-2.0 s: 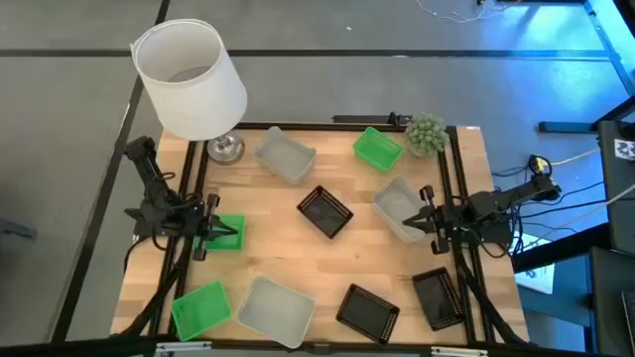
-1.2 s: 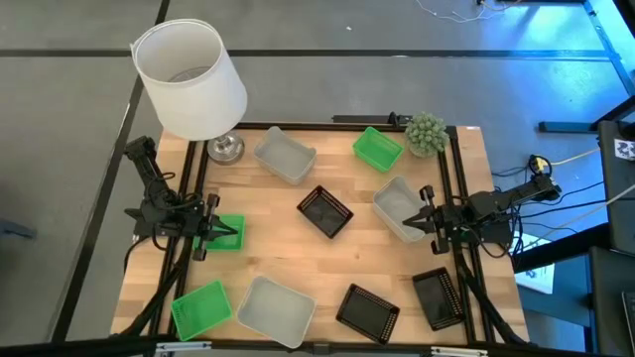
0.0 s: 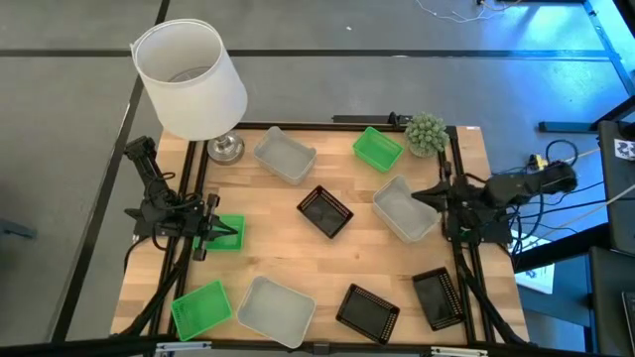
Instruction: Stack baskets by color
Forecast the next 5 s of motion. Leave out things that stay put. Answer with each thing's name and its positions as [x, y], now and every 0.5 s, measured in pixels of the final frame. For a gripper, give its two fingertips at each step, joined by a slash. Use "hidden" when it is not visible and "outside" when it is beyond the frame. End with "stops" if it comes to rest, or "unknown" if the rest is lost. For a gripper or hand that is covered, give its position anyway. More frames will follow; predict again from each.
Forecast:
gray plastic basket: [406, 208] [406, 208] [406, 208] [406, 208] [406, 208] [406, 208] [406, 208] [402, 206] [388, 188] [347, 153] [309, 128]
robot's left gripper: [237, 233]/[237, 233] [237, 233]/[237, 233] [232, 219]/[232, 219] [233, 205]/[233, 205] [237, 198]/[237, 198] [240, 193]/[240, 193] [242, 198]/[242, 198] [241, 205]/[241, 205] [240, 207]/[240, 207] [240, 207]/[240, 207] [239, 201]/[239, 201]
robot's right gripper: [410, 196]/[410, 196] [393, 200]/[393, 200] [384, 209]/[387, 203] [396, 218]/[402, 212] [390, 214]/[397, 209] [382, 215]/[388, 209] [382, 221]/[387, 215] [380, 219]/[381, 219] [369, 201]/[369, 201] [324, 169]/[324, 169] [295, 136]/[295, 136]

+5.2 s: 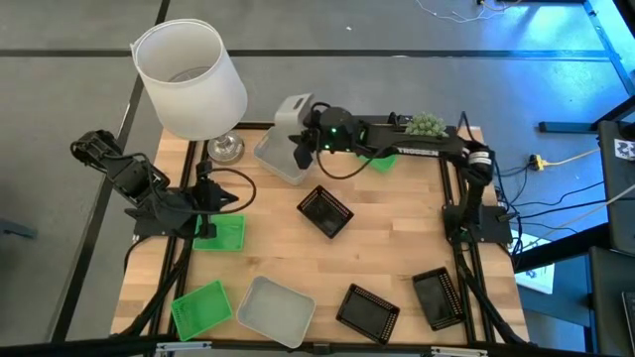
gray plastic basket: [298, 122] [303, 135] [320, 139] [326, 142] [323, 146] [321, 151] [321, 153] [316, 153] [311, 153] stops
gray plastic basket: [285, 155] [299, 158] [309, 161] stops
robot's left gripper: [239, 199]/[239, 199] [240, 192]/[240, 192] [240, 191]/[240, 191] [239, 187]/[239, 187] [239, 186]/[239, 186] [238, 186]/[238, 186] [238, 186]/[238, 186] [238, 186]/[238, 186] [238, 185]/[238, 185] [237, 180]/[237, 180] [236, 167]/[236, 167]
robot's right gripper: [289, 137]/[289, 137] [294, 151]/[294, 151] [310, 140]/[310, 140] [316, 139]/[316, 139] [309, 122]/[309, 122] [313, 131]/[313, 131] [313, 134]/[313, 134] [311, 134]/[314, 134] [307, 136]/[308, 135] [301, 145]/[304, 142] [312, 140]/[315, 131]

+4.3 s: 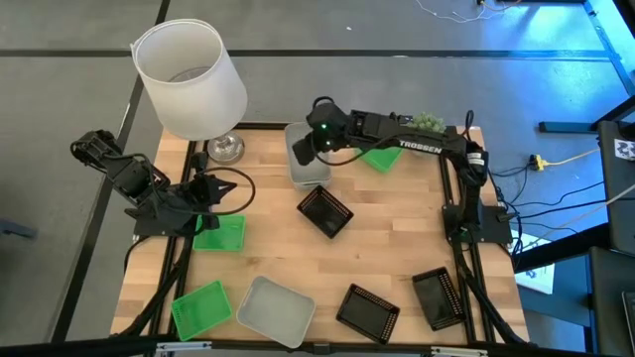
robot's left gripper: [238, 185]/[238, 185] [237, 171]/[237, 171] [235, 160]/[235, 160] [233, 153]/[233, 153] [233, 151]/[233, 151] [233, 151]/[233, 151] [233, 151]/[233, 151] [233, 151]/[233, 151] [233, 151]/[233, 151] [234, 155]/[234, 155] [235, 158]/[235, 158]
robot's right gripper: [302, 142]/[303, 141] [308, 144]/[311, 135] [316, 136]/[318, 127] [316, 127]/[316, 118] [316, 126]/[316, 119] [312, 115]/[312, 115] [312, 114]/[312, 113] [311, 125]/[311, 125] [314, 131]/[315, 129] [310, 133]/[311, 127] [312, 150]/[311, 146]

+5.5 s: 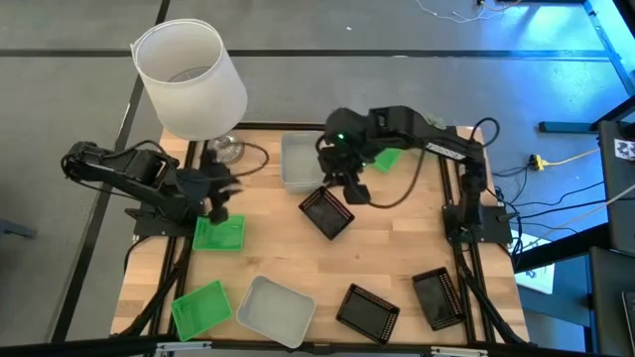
gray plastic basket: [277, 311] [277, 311] [277, 311] [277, 311] [277, 311] [277, 306] [282, 282] [288, 237] [295, 192] [301, 169] [303, 169]
robot's left gripper: [242, 185]/[243, 192] [242, 245]/[238, 252] [261, 277]/[258, 283] [281, 284]/[278, 290] [283, 281]/[280, 287] [282, 280]/[280, 284] [286, 266]/[286, 266] [289, 209]/[289, 209] [294, 163]/[294, 163] [286, 136]/[286, 136] [287, 135]/[287, 135]
robot's right gripper: [326, 189]/[325, 185] [338, 229]/[336, 224] [353, 253]/[350, 247] [362, 267]/[359, 261] [363, 266]/[360, 260] [363, 266]/[360, 260] [363, 266]/[361, 260] [368, 261]/[365, 255] [351, 211]/[352, 206] [342, 173]/[345, 168] [327, 168]/[330, 163]

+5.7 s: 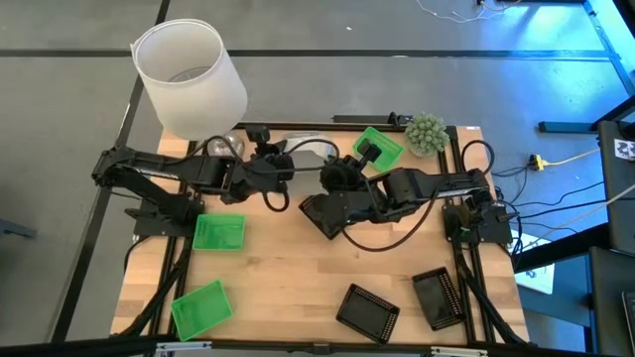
gray plastic basket: [306, 170] [304, 175] [303, 179] [302, 182] [301, 166] [301, 149] [297, 135] [296, 130] [298, 135] [300, 142] [299, 150]
robot's left gripper: [289, 143]/[289, 143] [292, 154]/[292, 154] [292, 156]/[292, 156] [293, 155]/[293, 159] [287, 147]/[288, 151] [267, 138]/[269, 143] [248, 144]/[250, 149] [226, 149]/[227, 155] [219, 154]/[220, 159] stops
robot's right gripper: [327, 158]/[330, 154] [326, 158]/[330, 154] [328, 156]/[328, 156] [327, 155]/[327, 154] [331, 142]/[331, 142] [337, 137]/[337, 137] [338, 136]/[338, 136] [329, 143]/[329, 143] [331, 149]/[331, 150] [326, 164]/[326, 164] [326, 170]/[327, 170]

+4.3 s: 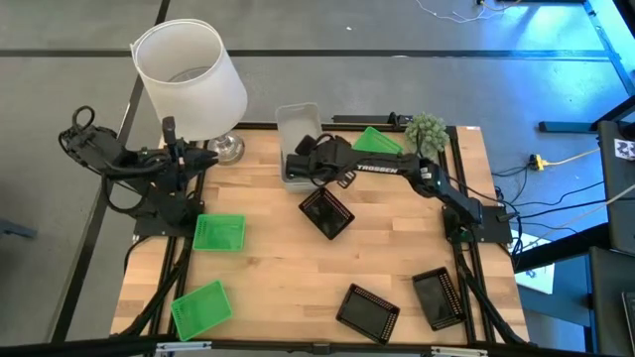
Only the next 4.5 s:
gray plastic basket: [301, 139] [299, 148] [300, 153] [300, 160] stops
robot's left gripper: [220, 154]/[220, 159] [219, 155]/[220, 160] [219, 155]/[219, 160] [219, 156]/[219, 161] [219, 156]/[219, 161] [218, 151]/[219, 156] [219, 166]/[220, 171] [212, 219]/[211, 224] [237, 244]/[237, 248] [244, 235]/[244, 239]
robot's right gripper: [327, 158]/[327, 159] [326, 167]/[327, 168] [325, 174]/[326, 175] [324, 177]/[327, 179] [322, 177]/[325, 179] [321, 184]/[325, 183] [336, 211]/[338, 207] [356, 237]/[357, 232] [350, 205]/[353, 201] [358, 143]/[361, 140]

